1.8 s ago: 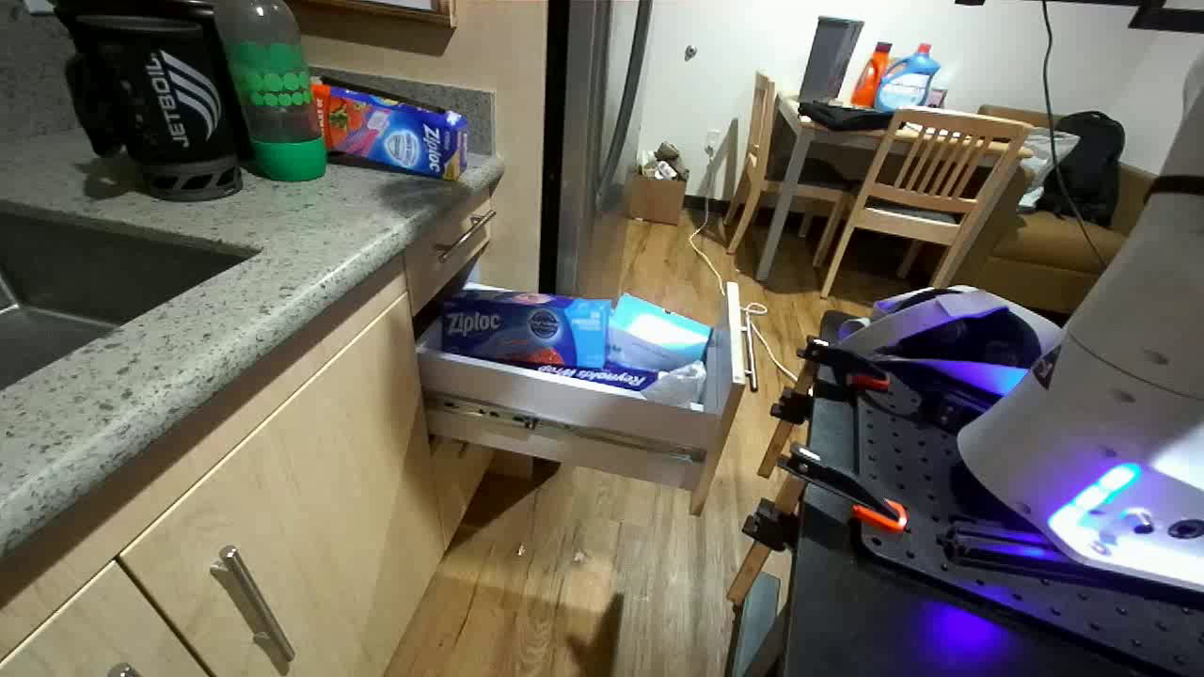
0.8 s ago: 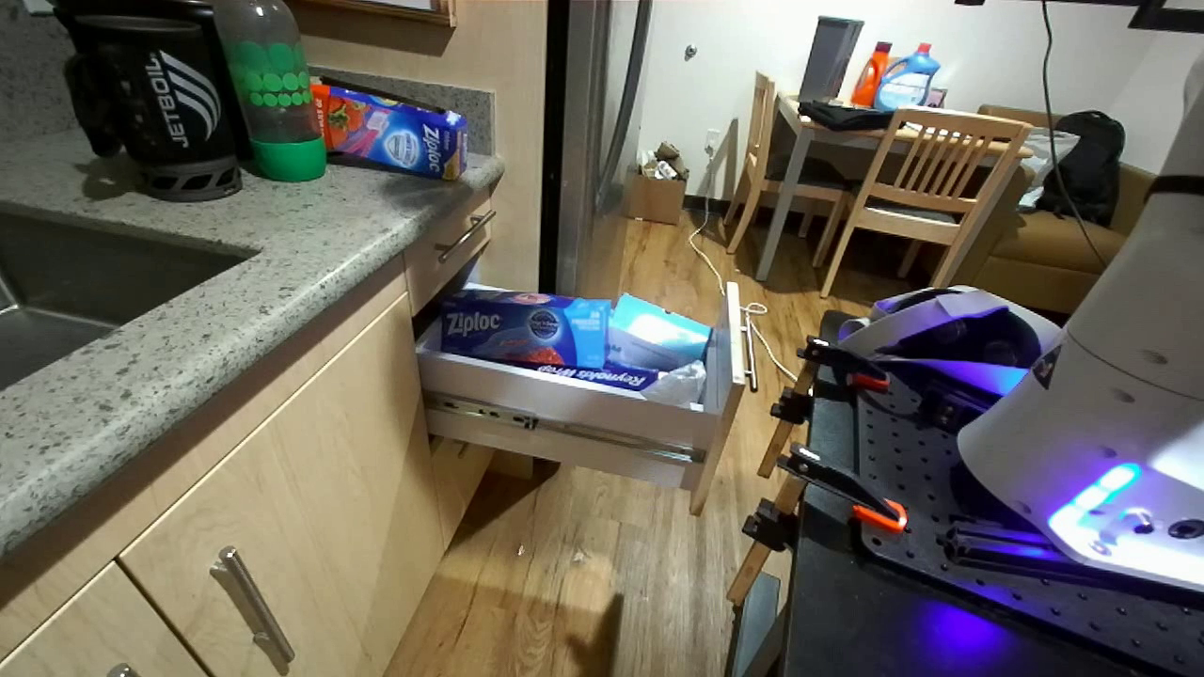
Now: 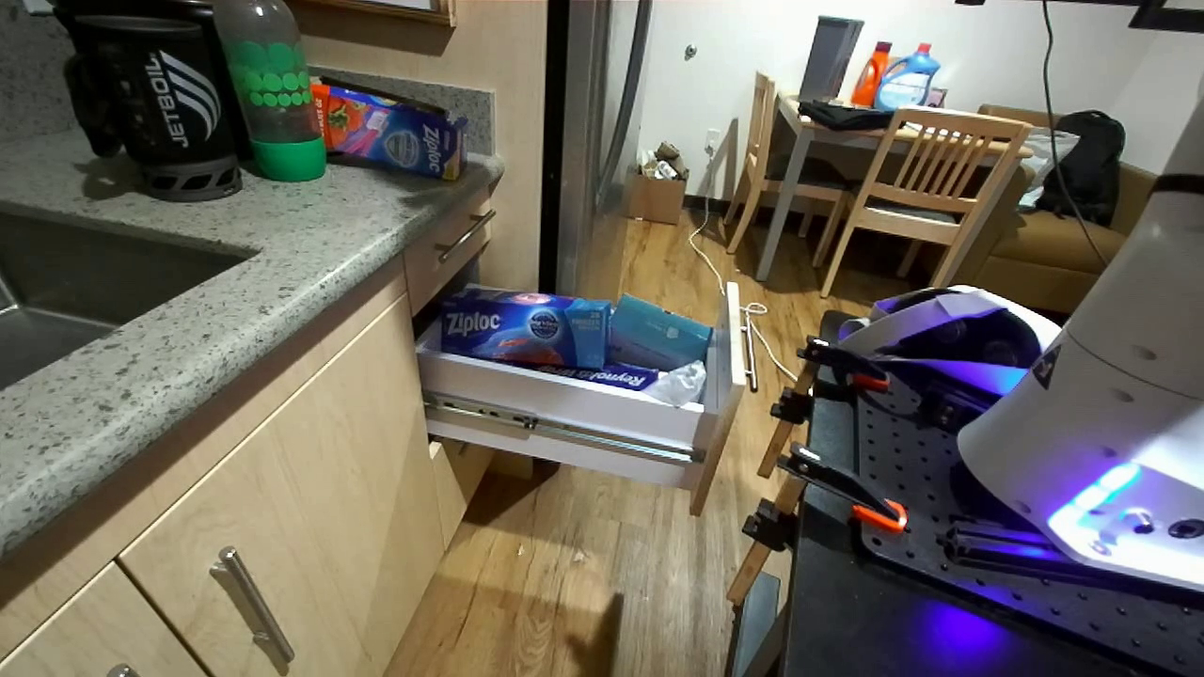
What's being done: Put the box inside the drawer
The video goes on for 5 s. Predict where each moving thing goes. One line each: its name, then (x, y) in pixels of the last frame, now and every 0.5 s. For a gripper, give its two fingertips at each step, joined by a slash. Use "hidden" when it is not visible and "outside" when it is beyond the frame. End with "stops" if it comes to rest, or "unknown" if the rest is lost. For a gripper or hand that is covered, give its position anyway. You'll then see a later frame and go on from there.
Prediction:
gripper: outside outside outside/(527, 0) (575, 9)/(537, 19) (577, 25)/(535, 38) (563, 56)/(518, 72) (554, 69)/(522, 91) (551, 62)/(521, 84) (537, 65)/(510, 89) (511, 77)/(488, 104) (488, 92)/(469, 120)

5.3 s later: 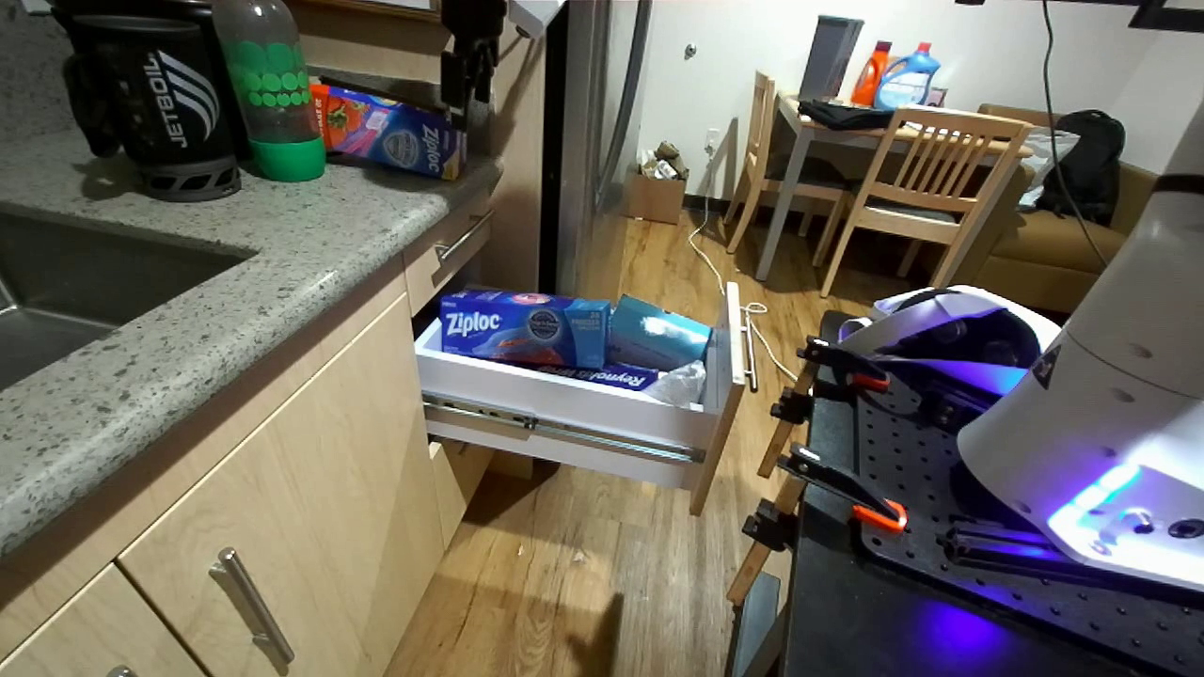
orange and blue Ziploc box: (386, 130) (386, 130) (386, 130) (386, 130) (386, 130) (386, 130) (384, 128) (384, 124) (392, 120) (422, 118) (450, 134)
gripper: (479, 100)/(460, 127) (480, 114)/(459, 139) (463, 104)/(442, 130) (444, 106)/(424, 131) (444, 117)/(424, 142) (437, 126)/(425, 142) (434, 122)/(422, 138) (428, 126)/(423, 132) (433, 125)/(428, 131) (470, 117)/(468, 120) (494, 108)/(490, 114)

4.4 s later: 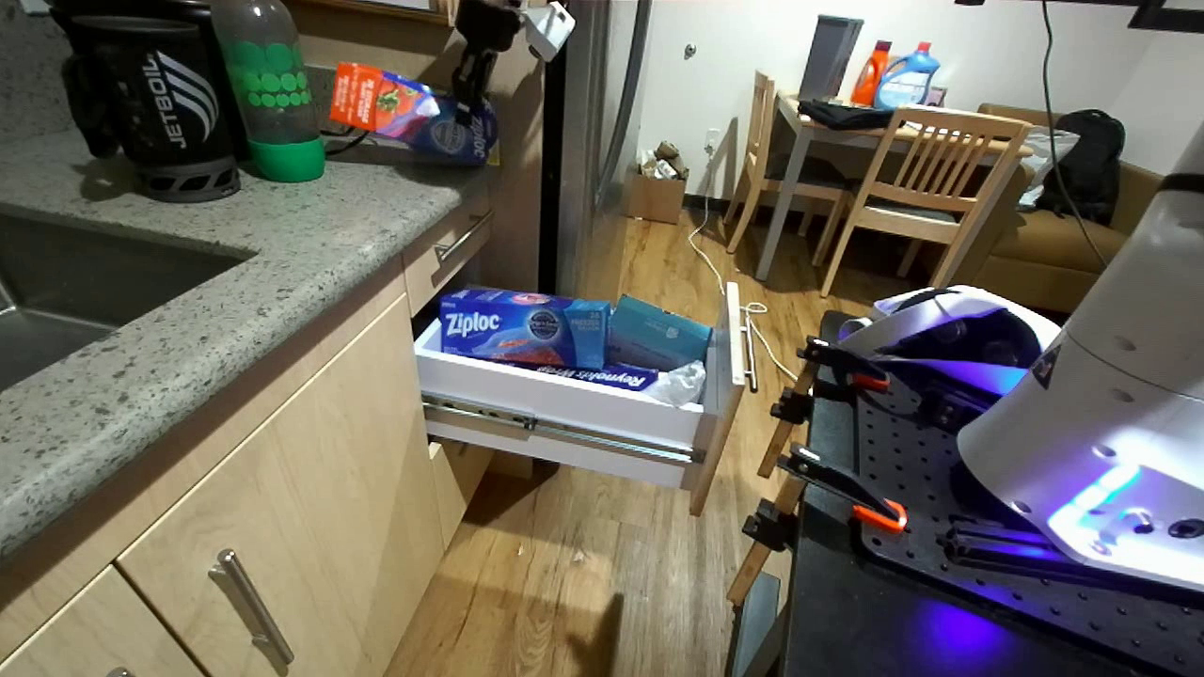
orange and blue Ziploc box: (416, 115) (445, 131) (474, 147) (504, 166) (538, 196) (546, 196) (553, 207) (566, 233) (579, 259) (580, 284) (578, 302)
gripper: (462, 120)/(461, 121) (489, 108)/(485, 114) (516, 119)/(512, 125) (548, 166)/(545, 171) (579, 201)/(576, 204) (586, 203)/(584, 205) (595, 214)/(594, 214) (611, 236)/(611, 237) (620, 260)/(620, 261) (621, 282)/(621, 283) (617, 303)/(617, 303)

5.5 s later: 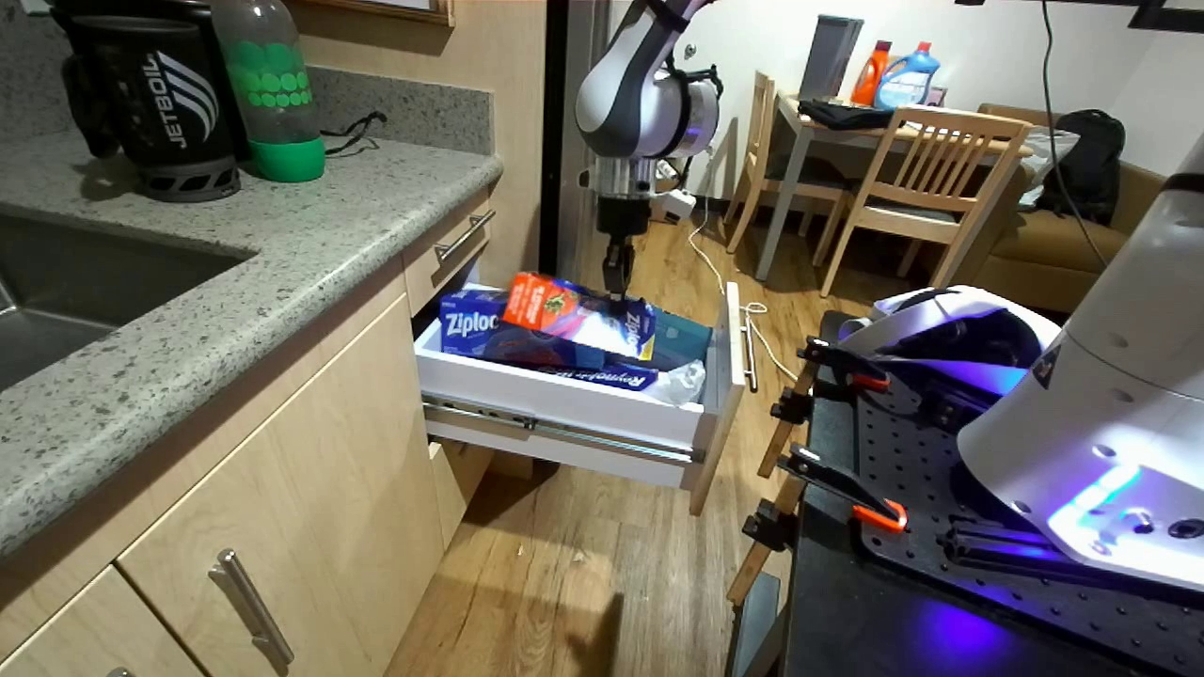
orange and blue Ziploc box: (579, 316) (589, 309) (589, 310) (579, 304) (569, 298) (559, 296) (549, 298) (540, 300) (540, 314) (542, 326) (540, 334)
gripper: (617, 313)/(617, 313) (624, 307)/(624, 308) (623, 306)/(622, 307) (617, 299)/(616, 300) (604, 289)/(603, 290) (596, 288)/(595, 289) (585, 282)/(584, 284) (574, 285)/(573, 286) (574, 303)/(573, 304) (576, 312)/(574, 315) (582, 299)/(567, 321)

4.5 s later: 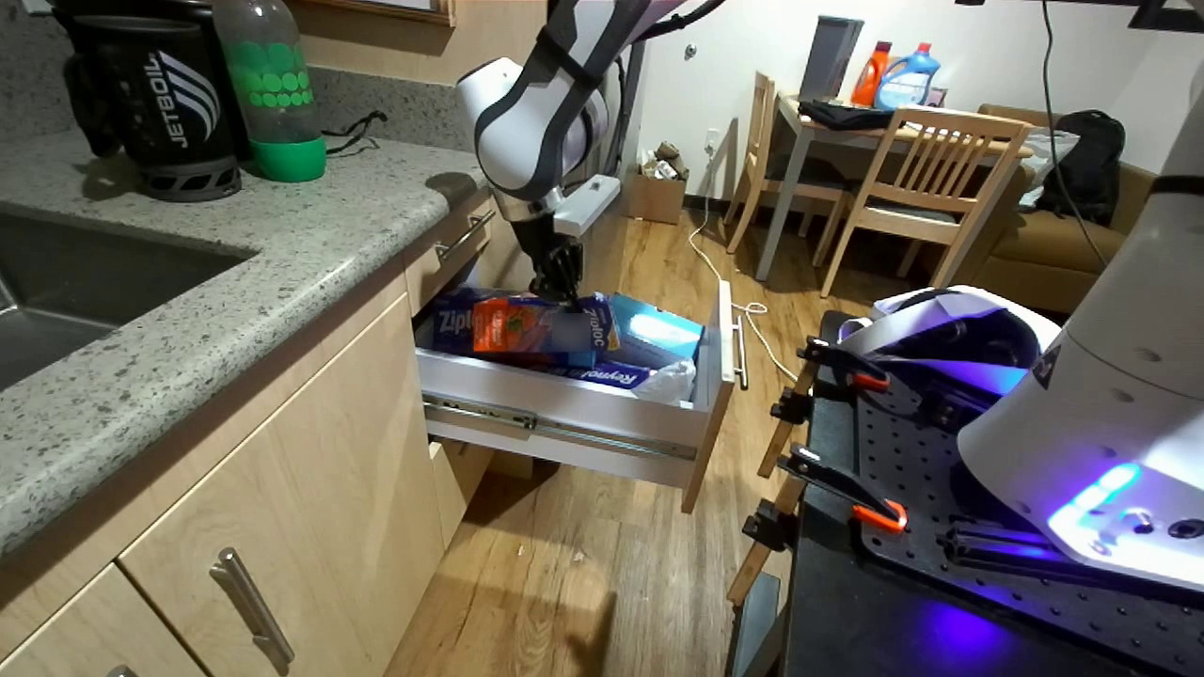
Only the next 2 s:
gripper: (576, 312)/(575, 314) (581, 301)/(568, 321) (586, 281)/(563, 312) (588, 220)/(568, 249) (623, 146)/(608, 176)

